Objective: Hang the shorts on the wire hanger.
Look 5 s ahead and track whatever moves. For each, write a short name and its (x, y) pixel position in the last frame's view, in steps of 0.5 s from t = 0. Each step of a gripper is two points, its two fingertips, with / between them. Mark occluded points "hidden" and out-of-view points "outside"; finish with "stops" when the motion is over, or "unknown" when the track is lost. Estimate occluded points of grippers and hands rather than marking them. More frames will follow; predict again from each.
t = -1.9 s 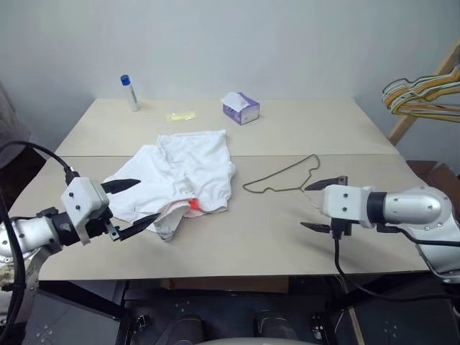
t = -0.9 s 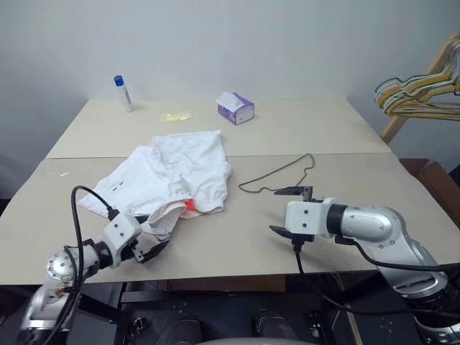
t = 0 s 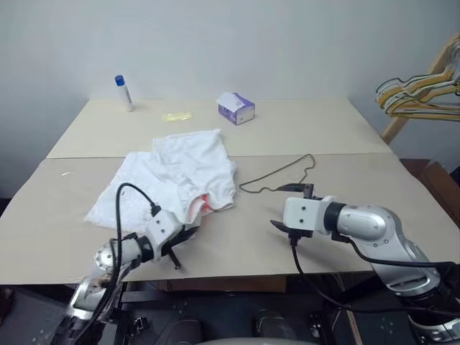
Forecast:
white shorts: (170, 182) (179, 191) (177, 194) (176, 194) (176, 194) (179, 193) (183, 193) (188, 199) (194, 203) (183, 172) (194, 177)
green wire hanger: (286, 178) (280, 176) (275, 175) (274, 175) (274, 175) (277, 175) (280, 177) (280, 177) (282, 178) (268, 174) (261, 172)
left gripper: (193, 224)/(199, 227) (228, 219)/(238, 233) (199, 218)/(207, 248) (171, 218)/(180, 251) (154, 227)/(164, 259) (133, 238)/(141, 270) (133, 236)/(139, 256) (126, 245)/(129, 255) (129, 231)/(129, 234) (108, 189)/(109, 192) (106, 209)/(106, 212)
right gripper: (275, 189)/(270, 221) (290, 181)/(281, 212) (261, 191)/(265, 222) (237, 206)/(245, 227) (231, 218)/(233, 227) (230, 221)/(229, 227) (233, 224)/(232, 229) (239, 236)/(238, 240) (244, 230)/(244, 233) (239, 199)/(239, 202) (234, 206)/(234, 209)

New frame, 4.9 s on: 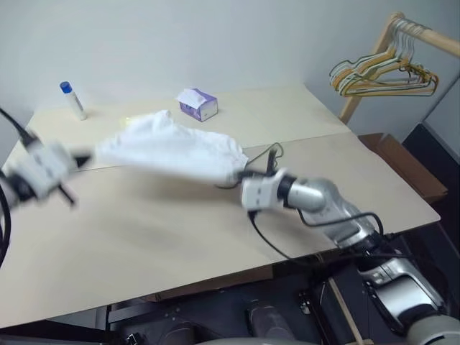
white shorts: (175, 148) (178, 204) (175, 213) (170, 216) (165, 218) (161, 221) (158, 223) stops
green wire hanger: (257, 171) (278, 175) (283, 177) (280, 176) (275, 174) (274, 174) (279, 175) (274, 173) (280, 173) (286, 178) (289, 181)
left gripper: (91, 155)/(92, 158) (98, 272)/(99, 275) (96, 277)/(94, 287) (115, 249)/(114, 269) (139, 219)/(140, 247) (158, 195)/(162, 230) (162, 196)/(165, 230) (162, 193)/(166, 228) (164, 193)/(169, 228) (170, 189)/(176, 225) (176, 188)/(182, 224)
right gripper: (234, 174)/(234, 177) (233, 230)/(233, 234) (241, 236)/(248, 250) (259, 216)/(264, 233) (278, 190)/(278, 207) (302, 173)/(298, 187) (309, 174)/(305, 185) (273, 171)/(268, 184) (268, 181)/(264, 193) (276, 183)/(270, 195) (281, 186)/(276, 195)

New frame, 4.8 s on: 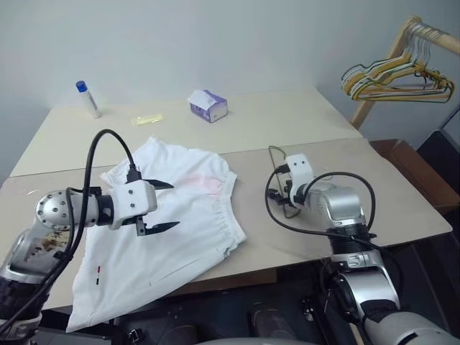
green wire hanger: (289, 180) (288, 181) (286, 175) (250, 125) (221, 116) (216, 121) (205, 118) (183, 103) (180, 94) (184, 97) (199, 90)
left gripper: (174, 187)/(180, 222) (179, 190)/(184, 226) (188, 171)/(204, 199) (205, 140)/(218, 144) (215, 121)/(219, 122) (212, 124)/(215, 124) (201, 120)/(204, 122) (174, 117)/(176, 119) (173, 109)/(175, 112) (176, 113)/(177, 117) (180, 124)/(180, 138)
right gripper: (280, 183)/(273, 196) (282, 189)/(280, 195) (285, 189)/(282, 193) (260, 158)/(258, 161) (239, 158)/(237, 160) (240, 159)/(235, 165) (248, 155)/(232, 176) (257, 180)/(253, 193) (227, 189)/(225, 201) (223, 187)/(221, 195) (226, 183)/(226, 185)

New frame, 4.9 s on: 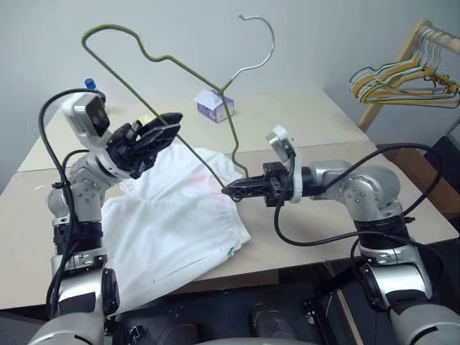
white shorts: (162, 221) (160, 223) (162, 221) (163, 221) (167, 220) (170, 218) (181, 213) (182, 214) (179, 216) (171, 220) (171, 221)
green wire hanger: (189, 98) (241, 90) (286, 198) (289, 211) (278, 200) (268, 189) (260, 172) (239, 163) (218, 160) (203, 166) (200, 166)
left gripper: (183, 114)/(180, 127) (172, 161)/(179, 184) (168, 198)/(171, 229) (171, 202)/(174, 233) (173, 204)/(176, 235) (174, 206)/(178, 236) (172, 195)/(178, 226) (160, 135)/(171, 172) (155, 110)/(165, 147) (171, 144)/(170, 171) (173, 155)/(177, 166)
right gripper: (222, 189)/(221, 191) (251, 181)/(251, 183) (302, 242)/(302, 244) (303, 251)/(304, 254) (294, 240)/(294, 242) (285, 228)/(285, 230) (278, 212)/(278, 214) (268, 202)/(268, 204) (257, 198)/(257, 200) (247, 199)/(248, 201) (247, 195)/(246, 199)

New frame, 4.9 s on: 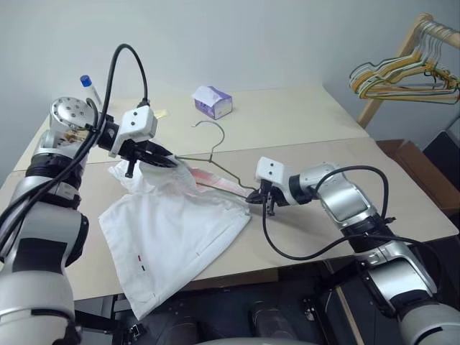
white shorts: (171, 221) (169, 221) (167, 220) (166, 218) (181, 213) (198, 209) (213, 204) (225, 198) (231, 198) stops
green wire hanger: (201, 167) (196, 164) (196, 151) (196, 146) (191, 145) (193, 149) (198, 154) (205, 148) (211, 151) stops
left gripper: (173, 155)/(178, 166) (170, 156)/(174, 165) (165, 145)/(170, 153) (163, 141)/(168, 149) (157, 141)/(162, 148) (157, 145)/(162, 153) (165, 151)/(169, 158) (172, 144)/(177, 151) (178, 147)/(183, 154) stops
right gripper: (245, 199)/(246, 201) (255, 178)/(249, 192) (264, 188)/(252, 205) (240, 198)/(235, 204) (249, 190)/(248, 193) (263, 181)/(263, 184) (267, 154)/(267, 157) (261, 154)/(262, 157) (252, 153)/(252, 156) (252, 151)/(248, 166) (247, 160)/(245, 166)

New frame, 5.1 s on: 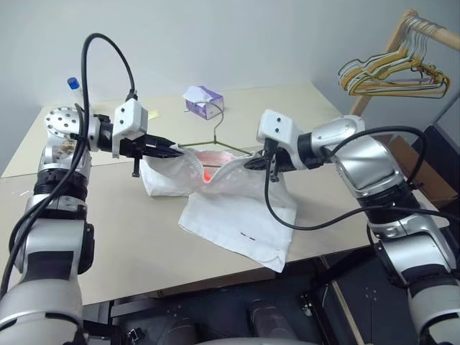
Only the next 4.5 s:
white shorts: (229, 198) (245, 196) (265, 192) (321, 180) (385, 176) (392, 178) (393, 185) (395, 192) (403, 200) (420, 212)
green wire hanger: (211, 152) (252, 150) (303, 147) (392, 146) (451, 117) hidden hidden hidden hidden hidden
left gripper: (178, 145)/(184, 154) (185, 130)/(193, 151) (194, 111)/(204, 147) (206, 98)/(218, 143) (203, 105)/(218, 149) (202, 106)/(216, 149) (202, 107)/(217, 151) (203, 109)/(217, 152) (189, 125)/(205, 163) (155, 165)/(177, 190)
right gripper: (246, 162)/(244, 166) (274, 166)/(273, 169) (311, 167)/(310, 170) (377, 173)/(376, 176) (446, 137)/(446, 140) outside outside outside outside (305, 137)/(282, 157)

